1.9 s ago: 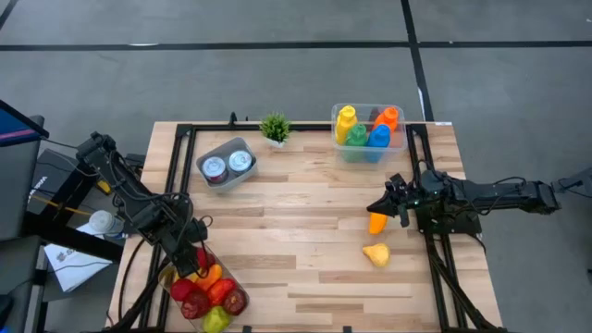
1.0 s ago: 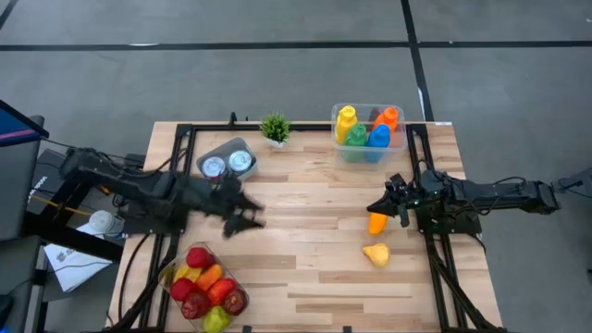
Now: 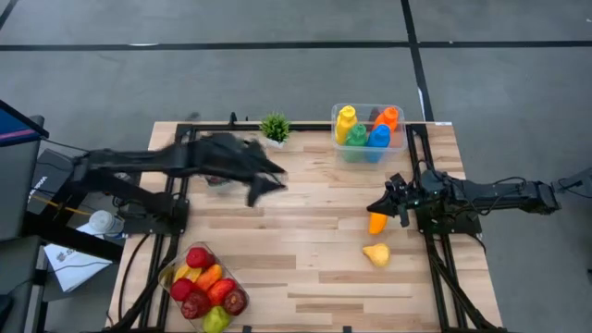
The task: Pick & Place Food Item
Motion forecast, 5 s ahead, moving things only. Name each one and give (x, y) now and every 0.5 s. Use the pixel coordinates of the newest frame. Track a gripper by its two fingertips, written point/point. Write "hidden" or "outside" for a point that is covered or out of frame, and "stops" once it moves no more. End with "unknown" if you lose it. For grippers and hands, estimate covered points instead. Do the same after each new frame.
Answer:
orange mango: (378, 218) (378, 218) (378, 218) (378, 218) (378, 218) (364, 208) (341, 190) (317, 173) (304, 169) (296, 170) (295, 170)
robot's left gripper: (289, 175)/(290, 188) (216, 151)/(216, 151) (207, 151)/(207, 151) (208, 151)/(208, 151) (208, 151)/(208, 151) (208, 151)/(208, 151) (209, 151)/(209, 151) (249, 161)/(250, 165) (290, 169)/(294, 185) (294, 171)/(296, 186) (296, 173)/(297, 185)
robot's right gripper: (367, 209)/(367, 209) (366, 207)/(366, 207) (366, 204)/(366, 204) (376, 210)/(373, 194) (384, 225)/(371, 210) (385, 223)/(373, 210) (363, 223)/(359, 212) (310, 182)/(310, 168) (295, 174)/(295, 160) (288, 179)/(288, 165) (287, 178)/(287, 164)

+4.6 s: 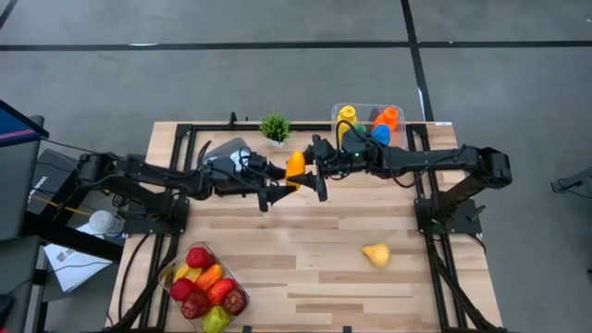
orange mango: (295, 170) (295, 170) (294, 169) (286, 185) (248, 237) (217, 280) (215, 277) (216, 276) (220, 275) (224, 271) (225, 269)
robot's left gripper: (295, 173)/(296, 187) (296, 174)/(297, 186) (296, 175)/(297, 184) (287, 194)/(286, 203) (225, 254)/(220, 263) (212, 273)/(202, 284) (207, 269)/(198, 283) (205, 271)/(196, 289) (225, 266)/(216, 283) (224, 268)/(215, 285) (248, 251)/(241, 268)
robot's right gripper: (287, 177)/(287, 164) (287, 178)/(287, 164) (288, 183)/(286, 166) (312, 162)/(309, 140) (355, 159)/(351, 136) (346, 169)/(344, 148) (339, 176)/(337, 156) (352, 187)/(352, 168) (383, 239)/(386, 221) (377, 256)/(379, 238) (377, 264)/(377, 245)

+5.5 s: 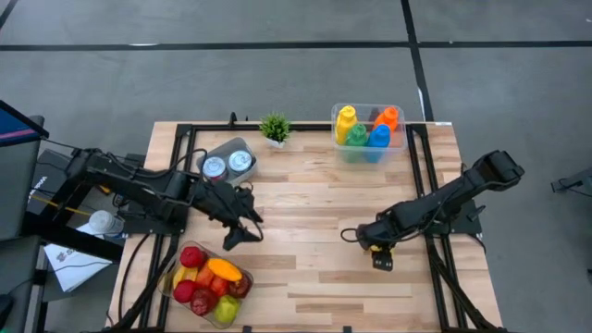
yellow pear: (376, 247) (353, 220) (342, 187) (337, 177) (332, 174) (327, 170) (324, 170) (324, 169) (324, 171) (324, 175) (270, 228)
robot's left gripper: (263, 223)/(261, 241) (285, 178)/(287, 193) (314, 167)/(313, 168) (322, 172)/(320, 172) (322, 169)/(320, 175) (322, 170)/(320, 177) (322, 169)/(319, 177) (322, 167)/(318, 174) (322, 168)/(319, 174) (322, 168)/(319, 174) (276, 225)/(273, 233)
robot's right gripper: (376, 259)/(377, 245) (349, 237)/(349, 223) (342, 194)/(342, 177) (325, 183)/(326, 166) (324, 180)/(326, 162) (324, 179)/(326, 161) (318, 183)/(319, 165) (317, 183)/(318, 165) (318, 185)/(319, 165) (331, 183)/(332, 154) (368, 168)/(370, 140)

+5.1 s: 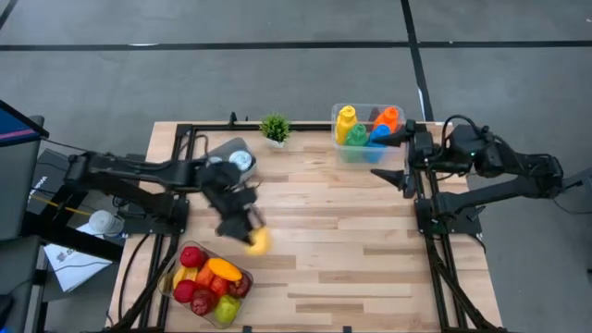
yellow pear: (257, 240) (205, 266) (197, 273) stops
robot's left gripper: (259, 235)/(256, 243) (203, 258)/(197, 274) (200, 264)/(195, 282) (203, 266)/(195, 288) (197, 265)/(192, 286) (212, 252)/(210, 258) (219, 215)/(219, 215) (184, 164)/(184, 164) (212, 177)/(212, 177) (225, 205)/(225, 205) (229, 209)/(229, 209)
robot's right gripper: (371, 169)/(372, 141) (365, 174)/(368, 147) (363, 168)/(367, 143) (363, 169)/(367, 144) (363, 169)/(367, 144) (363, 169)/(368, 144) (367, 144)/(367, 140) (396, 133)/(396, 133) (387, 160)/(387, 160) (375, 193)/(375, 193) (370, 194)/(370, 194)

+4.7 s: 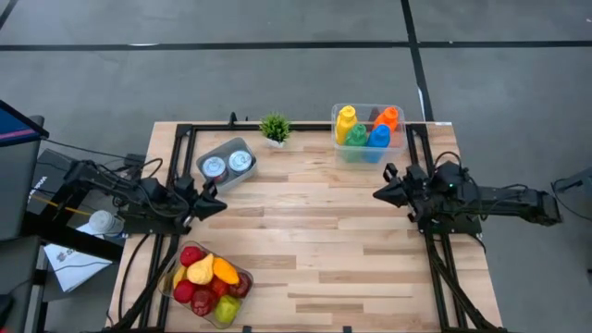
robot's left gripper: (227, 206)/(227, 206) (229, 208)/(229, 208) (224, 186)/(224, 186) (222, 192)/(222, 192) (222, 196)/(222, 196) (228, 198)/(228, 198) (227, 197)/(227, 197) (231, 198)/(231, 198) stops
robot's right gripper: (374, 194)/(374, 194) (373, 191)/(373, 191) (394, 176)/(394, 176) (371, 199)/(371, 199) (382, 178)/(382, 178) (371, 192)/(371, 192) (399, 190)/(399, 190) (377, 202)/(377, 202) stops

